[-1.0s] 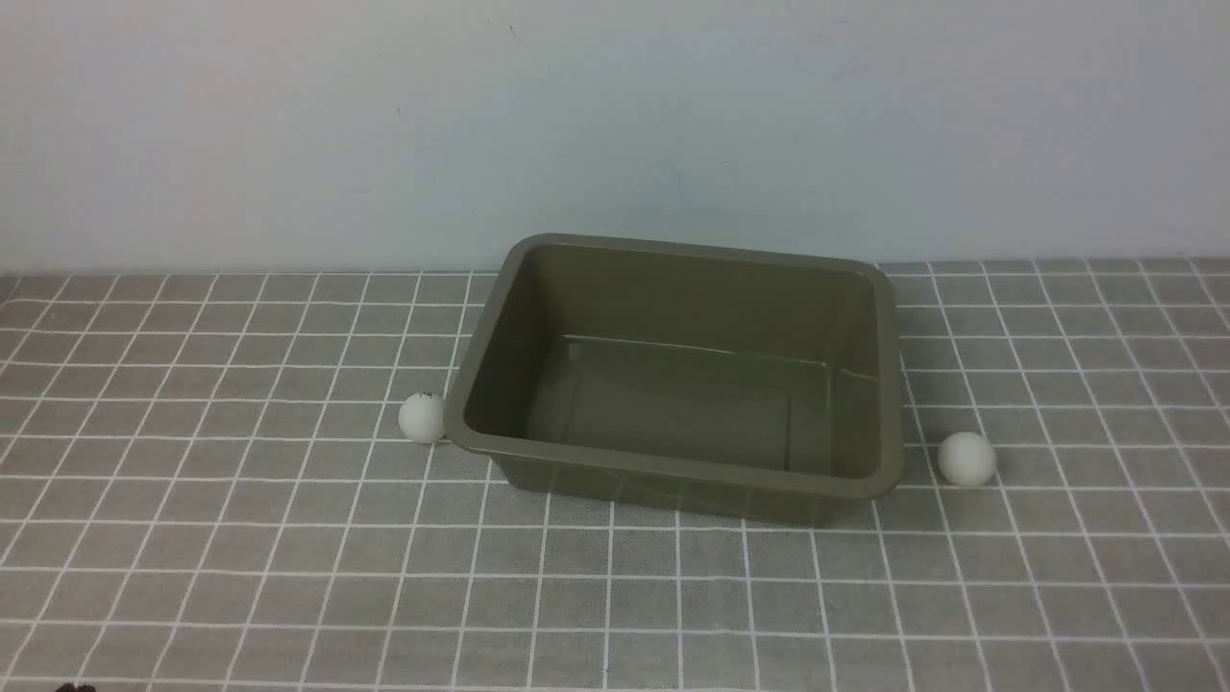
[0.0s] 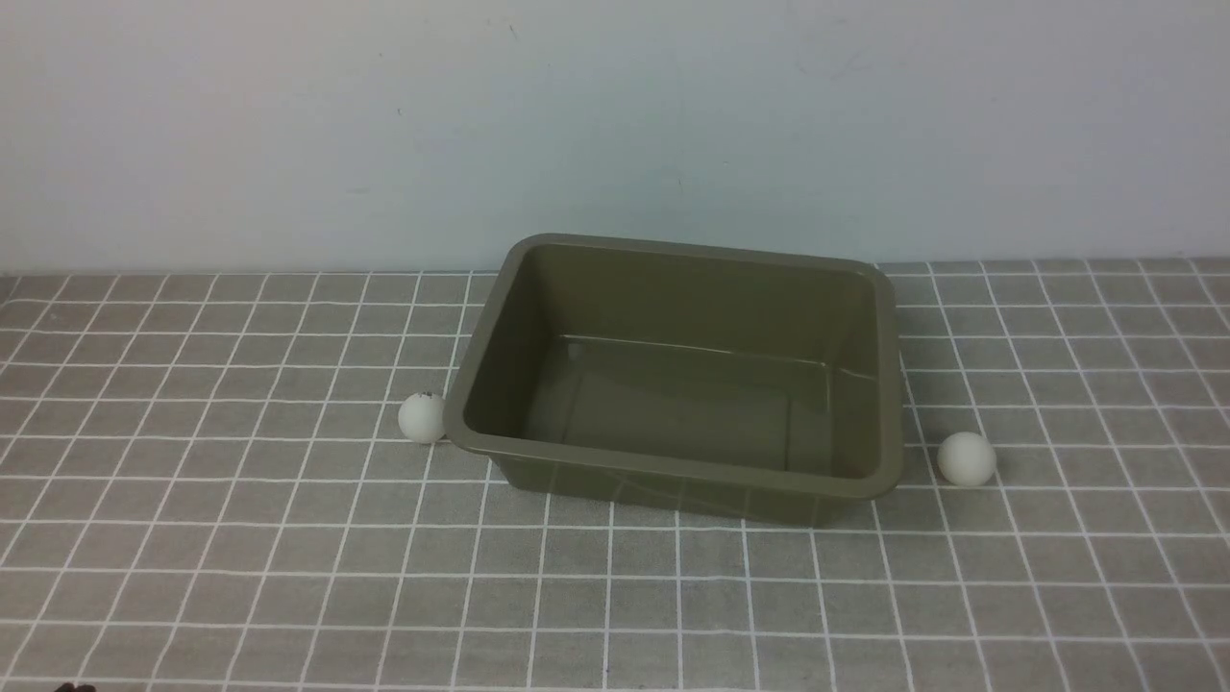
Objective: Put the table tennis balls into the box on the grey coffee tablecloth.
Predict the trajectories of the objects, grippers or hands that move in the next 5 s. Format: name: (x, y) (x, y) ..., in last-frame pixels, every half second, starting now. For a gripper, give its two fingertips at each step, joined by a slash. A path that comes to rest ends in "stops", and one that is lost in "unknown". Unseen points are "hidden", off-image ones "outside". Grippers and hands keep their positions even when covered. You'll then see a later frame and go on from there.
white table tennis ball: (421, 417) (421, 417) (421, 417) (421, 417) (421, 417) (421, 417) (377, 322) (452, 337) (607, 425) (657, 419) (713, 427)
white table tennis ball: (967, 457) (967, 457) (967, 457) (967, 457) (967, 457) (967, 457) (967, 457) (968, 456) (971, 454) (1057, 308) (809, 386)
robot's left gripper: outside outside outside (231, 439)/(231, 439) (332, 379)/(349, 381) (382, 405)/(445, 407) (373, 411)/(414, 416) (527, 283)/(572, 290) (531, 297)/(603, 305) outside outside
robot's right gripper: outside outside outside outside (1172, 404)/(1173, 404) (1171, 399)/(1173, 399) (1169, 390)/(1172, 390) (1040, 358)/(1075, 359) (940, 446)/(1010, 450) (1018, 317)/(1076, 322) (812, 282)/(894, 285)

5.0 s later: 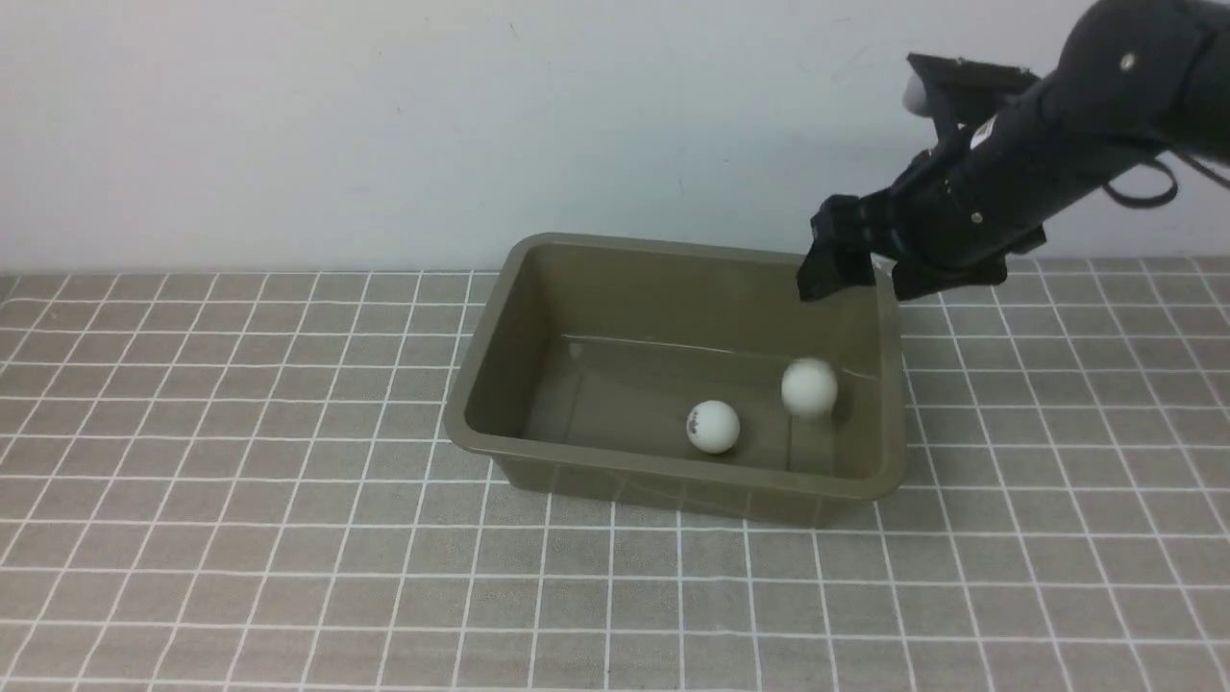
white table tennis ball: (713, 427) (689, 446) (626, 454) (583, 459) (570, 459) (579, 459) (605, 458) (625, 456) stops
robot's right gripper: (812, 282)/(894, 285) outside outside outside outside outside outside outside outside outside outside

